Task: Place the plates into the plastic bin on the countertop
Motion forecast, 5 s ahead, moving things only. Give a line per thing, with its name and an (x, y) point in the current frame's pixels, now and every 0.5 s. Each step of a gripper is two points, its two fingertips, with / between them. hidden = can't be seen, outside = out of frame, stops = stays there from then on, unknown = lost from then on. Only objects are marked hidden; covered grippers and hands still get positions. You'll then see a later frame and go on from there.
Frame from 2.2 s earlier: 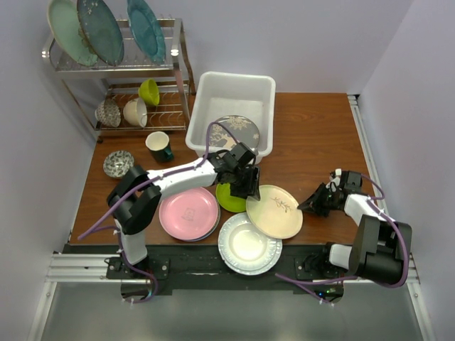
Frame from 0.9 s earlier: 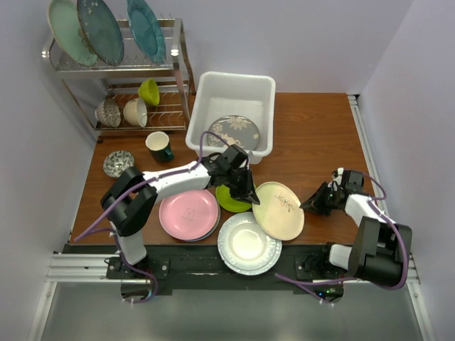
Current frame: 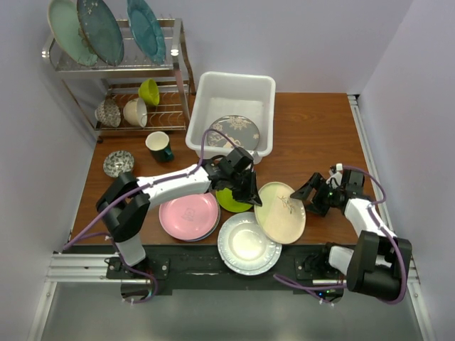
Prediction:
cream plate with twig pattern: (280, 212) (274, 208) (259, 198) (254, 186) (242, 151) (247, 134) (240, 119) (241, 116) (243, 119) (244, 124) (242, 126)
white fluted plate: (250, 244) (249, 245) (246, 253) stops
robot's left gripper: (258, 203)/(259, 203) (254, 199)/(255, 199) (240, 189)/(242, 189) (233, 179)/(234, 179) (219, 148)/(221, 148) (226, 132)/(227, 132) (220, 120)/(221, 119) (223, 117)/(224, 117) (224, 117)/(226, 117) (226, 122)/(227, 122) (218, 130)/(229, 126)
robot's right gripper: (291, 195)/(302, 206) (292, 187)/(305, 196) (290, 186)/(304, 194) (286, 197)/(298, 208) (284, 197)/(297, 207) (282, 198)/(294, 208) stops

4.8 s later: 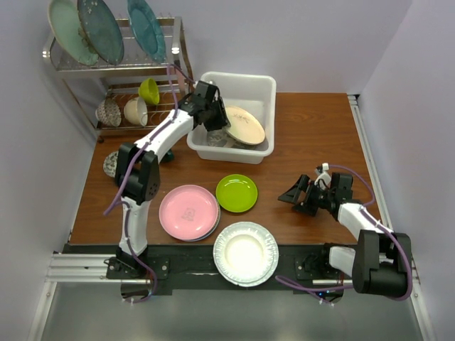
robot's left gripper: (221, 127)/(229, 124) (214, 132)/(230, 128) (200, 131)/(222, 126) (193, 74)/(210, 75) (194, 74)/(205, 72) (204, 76)/(213, 74) (200, 74)/(211, 70) (199, 91)/(216, 87) (197, 128)/(217, 124) (185, 158)/(206, 152) (173, 178)/(194, 171)
robot's right gripper: (279, 198)/(291, 207) (278, 198)/(291, 206) (278, 198)/(290, 206) (277, 199)/(290, 207) (278, 199)/(291, 207) (277, 198)/(290, 207) (276, 197)/(289, 206) (278, 198)/(292, 206) (278, 197)/(293, 205) (267, 200)/(283, 205) (248, 202)/(265, 204)

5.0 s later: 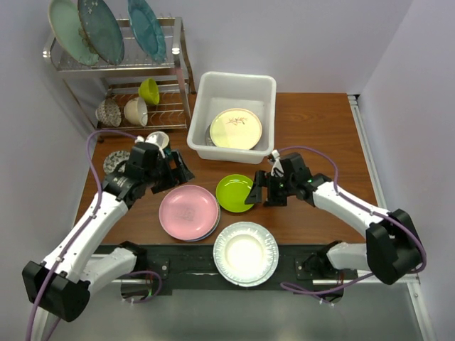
pink plate: (188, 212) (188, 212) (188, 212) (189, 212) (189, 212) (192, 214) (195, 211) (200, 201) (205, 190) (218, 161) (223, 130)
robot's left gripper: (172, 183)/(193, 176) (164, 200)/(180, 192) (160, 206)/(176, 198) (160, 206)/(176, 198) (160, 206)/(176, 198) (160, 206)/(177, 198) (158, 206)/(176, 198) (153, 198)/(173, 187) (147, 191)/(168, 179) (150, 194)/(171, 183) (154, 197)/(174, 186)
robot's right gripper: (246, 202)/(262, 204) (224, 199)/(240, 199) (213, 205)/(226, 204) (214, 212)/(224, 211) (216, 211)/(220, 211) (219, 207)/(219, 207) (222, 202)/(222, 202) (228, 192)/(228, 192) (232, 181)/(232, 181) (246, 157)/(247, 157) (251, 130)/(251, 130)

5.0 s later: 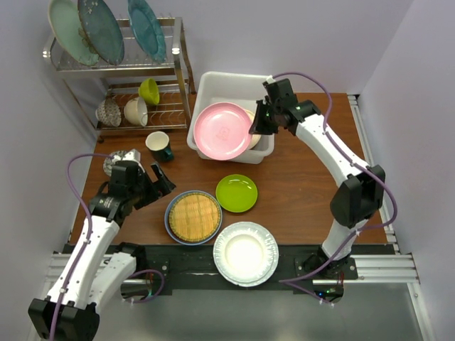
pink plate: (223, 131) (225, 115) (228, 110) (231, 116) (232, 129) stops
robot's left gripper: (153, 197)/(174, 186) (156, 199)/(176, 188) (156, 200)/(177, 190) (156, 201)/(177, 191) (155, 202)/(176, 191) (155, 202)/(176, 192) (157, 202)/(177, 192) (161, 208)/(180, 198) (166, 213)/(182, 204) (167, 218)/(183, 209) (169, 219)/(183, 210)
robot's right gripper: (251, 132)/(251, 132) (251, 119)/(252, 119) (254, 115)/(255, 115) (257, 119)/(257, 119) (255, 129)/(258, 129) (253, 125)/(263, 128) (251, 122)/(264, 128) (228, 141)/(241, 143) (221, 178)/(232, 177) (214, 191)/(225, 190) (216, 194)/(227, 192)

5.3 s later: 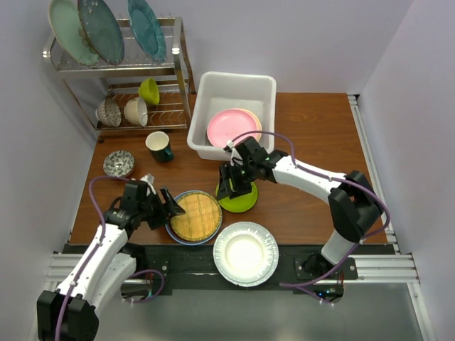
yellow woven plate: (196, 217) (199, 216) (200, 215) (199, 215) (199, 215) (201, 212) (204, 205) (208, 187) (220, 159) (222, 142) (226, 127)
small lime green plate: (236, 193) (236, 193) (237, 196) (240, 200) stops
robot's left gripper: (170, 220)/(184, 211) (175, 224)/(190, 216) (176, 224)/(191, 215) (175, 223)/(190, 215) (172, 217)/(188, 208) (165, 204)/(182, 195) (163, 206)/(180, 197) (162, 206)/(178, 197) (162, 207)/(179, 198) stops
robot's right gripper: (218, 198)/(229, 197) (216, 204)/(227, 203) (218, 209)/(228, 208) (219, 209)/(223, 209) (219, 207)/(219, 207) (221, 206)/(221, 206) (222, 196)/(222, 196) (224, 186)/(224, 186) (240, 156)/(240, 156) (241, 136)/(241, 136) (247, 125)/(247, 125)

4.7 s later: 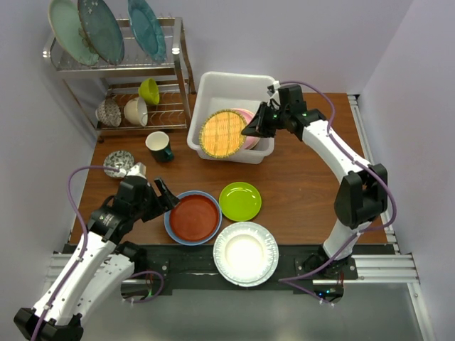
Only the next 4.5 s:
yellow woven plate: (223, 134) (229, 121) (233, 119) (233, 124) (233, 129) stops
robot's left gripper: (161, 209)/(178, 200) (160, 209)/(178, 201) (161, 209)/(179, 200) (163, 209)/(180, 201) (164, 209)/(181, 200) (164, 209)/(181, 200) (164, 209)/(181, 201) (165, 213)/(182, 205) (166, 218)/(183, 210) (168, 225)/(183, 218)
robot's right gripper: (244, 133)/(244, 133) (249, 121)/(249, 121) (252, 119)/(252, 119) (251, 122)/(252, 122) (250, 124)/(254, 126) (251, 121)/(261, 126) (255, 109)/(267, 113) (254, 126)/(266, 130) (243, 154)/(255, 156) (240, 166)/(252, 168)

